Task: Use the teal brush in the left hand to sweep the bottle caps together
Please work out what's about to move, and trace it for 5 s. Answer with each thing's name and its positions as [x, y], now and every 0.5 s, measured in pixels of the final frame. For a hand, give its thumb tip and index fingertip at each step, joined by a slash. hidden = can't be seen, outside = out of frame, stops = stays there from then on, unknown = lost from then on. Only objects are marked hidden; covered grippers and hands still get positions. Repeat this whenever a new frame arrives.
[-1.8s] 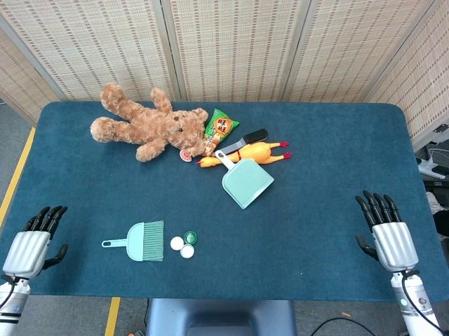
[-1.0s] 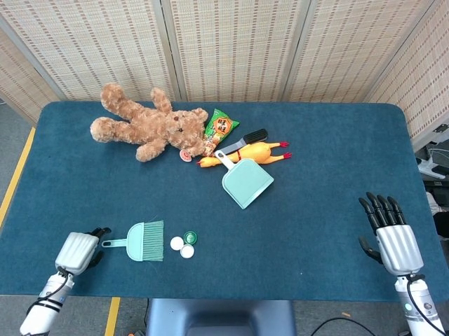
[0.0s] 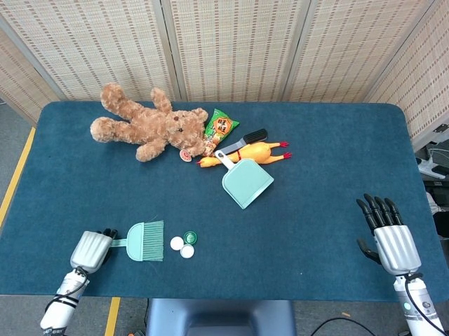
teal hand brush: [140, 242] [140, 242] [140, 238] [140, 233] [151, 230] [177, 239] [183, 246] [169, 240] [153, 232] [134, 219] [113, 203]
white bottle cap: [177, 243] [177, 243] [177, 243] [177, 243] [177, 243] hidden hidden hidden hidden hidden [134, 204]
green bottle cap: [190, 238] [190, 238] [190, 238] [190, 238] [190, 238] hidden hidden hidden [175, 220] stops
white bottle cap: [187, 251] [187, 251] [187, 251] [187, 251] [187, 251] hidden hidden [183, 248] [180, 254] [178, 258] [178, 258]
left hand: [110, 251]/[116, 233] [109, 247]/[116, 234] [110, 244]/[116, 231] [109, 237]/[116, 225] [125, 228]/[131, 218] [153, 232]/[163, 225] [159, 234]/[172, 230] [142, 229]/[156, 224] [121, 223]/[137, 216] [98, 214]/[114, 204] [76, 201]/[89, 190]

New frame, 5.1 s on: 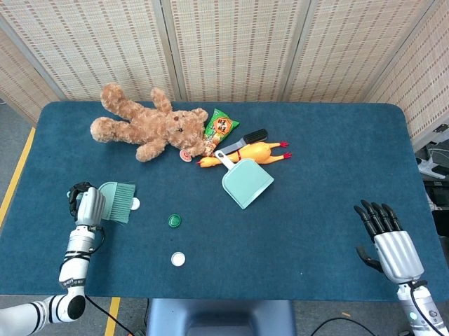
teal hand brush: [109, 200] [150, 204] [172, 217] [168, 216] [154, 208] [136, 202] [119, 196] [126, 200] [152, 224] [166, 244] [169, 255]
white bottle cap: [134, 204] hidden [134, 204] [134, 204] [134, 204] hidden hidden hidden [125, 197] stops
green bottle cap: [175, 220] hidden hidden hidden hidden [152, 204] [144, 201] hidden [138, 199] stops
left hand: [72, 198]/[84, 187] [116, 197]/[130, 189] [138, 206]/[152, 197] [135, 204]/[146, 196] [122, 195]/[129, 188] [105, 192]/[110, 184] [86, 189]/[90, 180] [90, 191]/[95, 182] [114, 209]/[120, 202] [131, 228]/[136, 221] [136, 238]/[142, 230]

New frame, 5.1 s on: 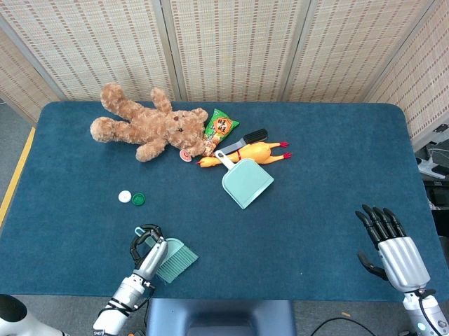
teal hand brush: [170, 256] [162, 249] [155, 241] [153, 230] [167, 236] [184, 249] [189, 248] [182, 239] [170, 230] [167, 223] [165, 216]
white bottle cap: hidden [177, 256] [177, 256] [178, 256] hidden hidden hidden hidden [175, 251] [172, 243] [177, 250]
left hand: [136, 240]/[143, 232] [131, 232]/[136, 226] [124, 224]/[129, 220] [119, 216]/[125, 211] [130, 222]/[136, 216] [149, 232]/[156, 225] [157, 230]/[163, 225] [150, 222]/[156, 218] [139, 213]/[145, 209] [134, 209]/[140, 204] [131, 203]/[137, 198]
right hand: [359, 253]/[356, 211] [361, 252]/[359, 210] [361, 251]/[359, 210] [362, 251]/[360, 209] [361, 252]/[359, 211] [363, 254]/[361, 211] [366, 253]/[364, 211] stops

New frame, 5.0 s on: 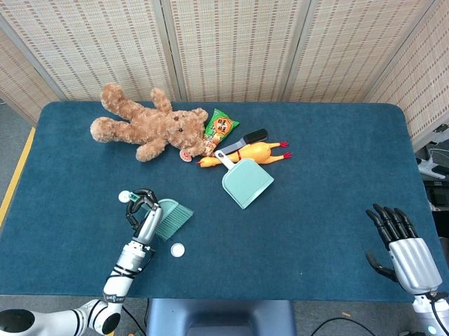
teal hand brush: [165, 216] [180, 221] [187, 248] [174, 242] [162, 234] [151, 226] [138, 211] [123, 195] [124, 196] [138, 224] [145, 229]
white bottle cap: [125, 197] [125, 197] [125, 197] [125, 197] [125, 197] [125, 197] hidden hidden hidden [116, 192] [116, 192]
green bottle cap: [138, 199] [138, 199] [138, 199] [138, 199] [138, 199] [138, 199] [138, 199] hidden hidden [136, 190] [136, 190]
white bottle cap: [177, 250] [177, 250] hidden hidden hidden hidden hidden hidden hidden [126, 198] [126, 198]
left hand: [131, 203]/[137, 198] [143, 208]/[149, 201] [152, 230]/[159, 225] [143, 226]/[149, 223] [131, 220]/[137, 217] [120, 214]/[126, 211] [107, 201]/[113, 197] [91, 188]/[97, 182] [89, 191]/[96, 183] [98, 218]/[107, 208] [112, 225]/[130, 214]
right hand: [366, 251]/[366, 211] [366, 253]/[365, 211] [368, 253]/[368, 211] [370, 254]/[370, 211] [370, 255]/[371, 211] [372, 255]/[373, 212] [372, 255]/[373, 212] [372, 255]/[374, 211] [369, 254]/[370, 211] [360, 256]/[358, 214] [362, 255]/[360, 213]

